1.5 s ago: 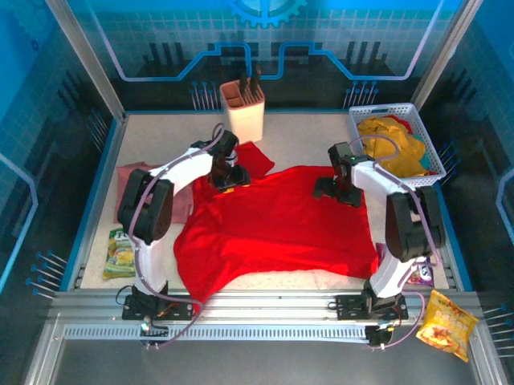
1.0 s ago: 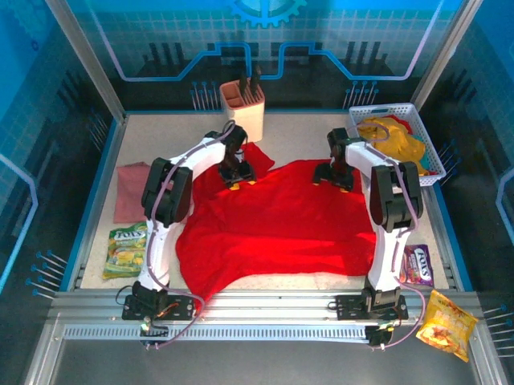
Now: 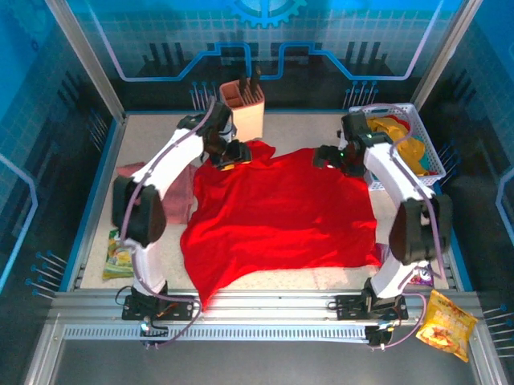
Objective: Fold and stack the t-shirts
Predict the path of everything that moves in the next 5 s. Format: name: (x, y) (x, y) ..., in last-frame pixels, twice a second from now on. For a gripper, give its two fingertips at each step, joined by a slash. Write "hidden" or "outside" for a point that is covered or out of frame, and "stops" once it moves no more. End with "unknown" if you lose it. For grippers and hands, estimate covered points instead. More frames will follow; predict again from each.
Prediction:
red t-shirt with bear print: (275, 213) (275, 213) (275, 213) (275, 213) (275, 212) (275, 211) (275, 210) (275, 195) stops
robot's left gripper: (234, 167)/(247, 162) (202, 222)/(217, 217) (189, 269)/(204, 263) (192, 298)/(209, 294) (200, 303)/(217, 299) (205, 304)/(215, 301) (211, 279)/(212, 279) (193, 215)/(193, 215) (196, 213)/(197, 213) stops
robot's right gripper: (318, 164)/(345, 171) (340, 214)/(367, 226) (345, 227)/(370, 244) (349, 234)/(374, 252) (352, 248)/(373, 265) (353, 252)/(365, 262) (359, 247)/(359, 248) (357, 227)/(358, 227) (339, 202)/(357, 212) (349, 222)/(360, 229) (350, 221)/(358, 226)

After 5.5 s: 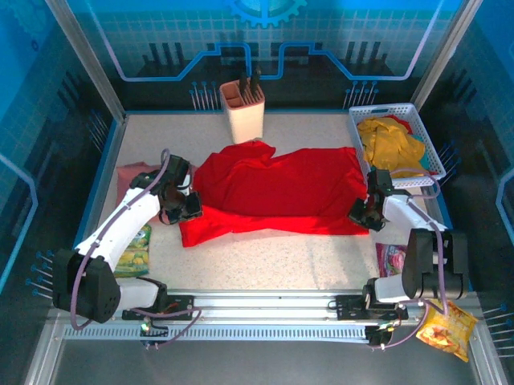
red t-shirt with bear print: (275, 193) (269, 173) (270, 155) (254, 196) (263, 224) (267, 219) (268, 212) (269, 218) (269, 221) (269, 224) (269, 226)
robot's left gripper: (198, 215)/(198, 215) (193, 185)/(193, 185) (160, 121)/(160, 121) (106, 136)/(106, 136) (166, 114)/(166, 114) (200, 140)/(200, 140) (207, 140)/(208, 140) (204, 160)/(205, 160) (202, 178)/(202, 178) (200, 194)/(200, 193) (189, 209)/(198, 201)
robot's right gripper: (355, 221)/(356, 221) (361, 190)/(362, 190) (389, 134)/(389, 134) (425, 148)/(426, 148) (400, 145)/(400, 146) (357, 155)/(357, 155) (352, 151)/(352, 152) (352, 163)/(353, 163) (355, 177)/(356, 177) (358, 184)/(358, 184) (350, 182)/(365, 189)

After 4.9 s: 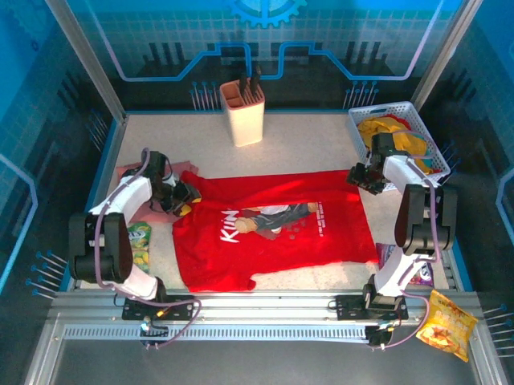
robot's left gripper: (191, 209)/(199, 201) (187, 196)/(197, 189) (203, 230)/(216, 224) (200, 218)/(214, 213) (201, 213)/(207, 211) (209, 184)/(209, 184) (198, 188)/(211, 187) (208, 209)/(218, 207) (212, 209)/(219, 207) (215, 207)/(218, 206) (216, 206)/(216, 206)
robot's right gripper: (351, 183)/(364, 189) (330, 179)/(353, 187) (322, 194)/(345, 202) (322, 195)/(345, 204) (321, 196)/(344, 204) (321, 196)/(344, 204) (321, 197)/(343, 205) (320, 198)/(342, 206) (320, 200)/(342, 208) stops

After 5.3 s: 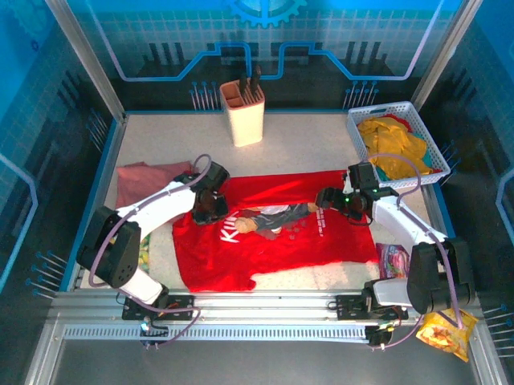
robot's left gripper: (218, 219)/(218, 219) (212, 235)/(221, 233) (190, 214)/(198, 210) (191, 217)/(200, 213) (195, 214)/(199, 212) (195, 214)/(195, 213) (192, 218)/(192, 218) (184, 241)/(193, 237) (198, 194)/(209, 189) (194, 194)/(205, 189) (185, 178)/(197, 173)
robot's right gripper: (320, 202)/(342, 210) (320, 202)/(342, 210) (320, 202)/(341, 210) (320, 202)/(341, 210) (319, 202)/(341, 210) (319, 203)/(341, 210) (319, 203)/(341, 211) (318, 203)/(340, 211) (318, 184)/(340, 192) (316, 177)/(336, 183) (335, 177)/(354, 183)

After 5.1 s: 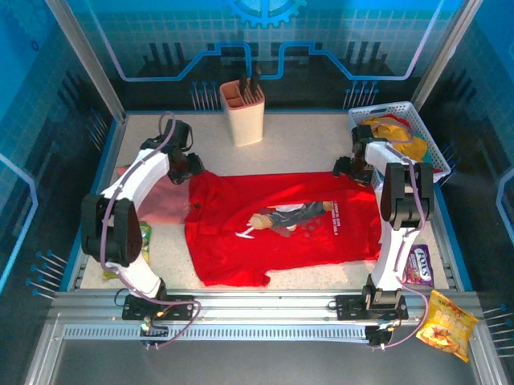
robot's left gripper: (188, 176)/(198, 172) (206, 170)/(214, 168) (206, 175)/(213, 172) (201, 173)/(208, 171) (205, 175)/(211, 173) (205, 174)/(205, 174) (188, 169)/(195, 166) (193, 171)/(202, 167) (202, 178)/(210, 175) (195, 189)/(196, 188) (188, 190)/(197, 184)

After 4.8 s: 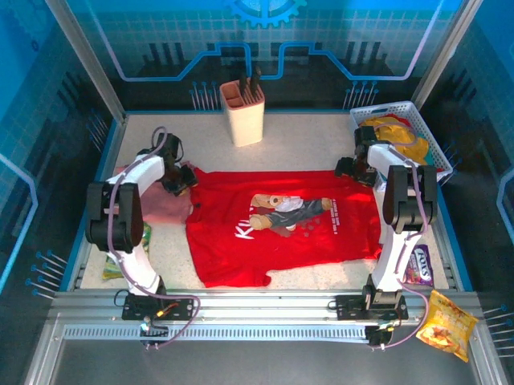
red t-shirt with bear print: (278, 222) (278, 222) (278, 222) (278, 222) (278, 222) (278, 222) (279, 225) (279, 225) (279, 225) (279, 213) (280, 205)
robot's left gripper: (186, 190)/(194, 185) (197, 214)/(207, 208) (204, 235)/(213, 230) (204, 231)/(212, 226) (208, 228)/(208, 228) (206, 224)/(207, 224) (207, 242)/(207, 242) (196, 233)/(206, 228) (216, 200)/(226, 197) (222, 181)/(229, 179) (227, 171)/(236, 168)
robot's right gripper: (340, 176)/(362, 184) (339, 177)/(361, 185) (337, 186)/(359, 193) (336, 186)/(359, 193) (336, 186)/(359, 193) (337, 186)/(359, 193) (337, 187)/(359, 194) (336, 186)/(359, 193) (326, 182)/(348, 188) (325, 174)/(346, 180) (325, 169)/(349, 177)

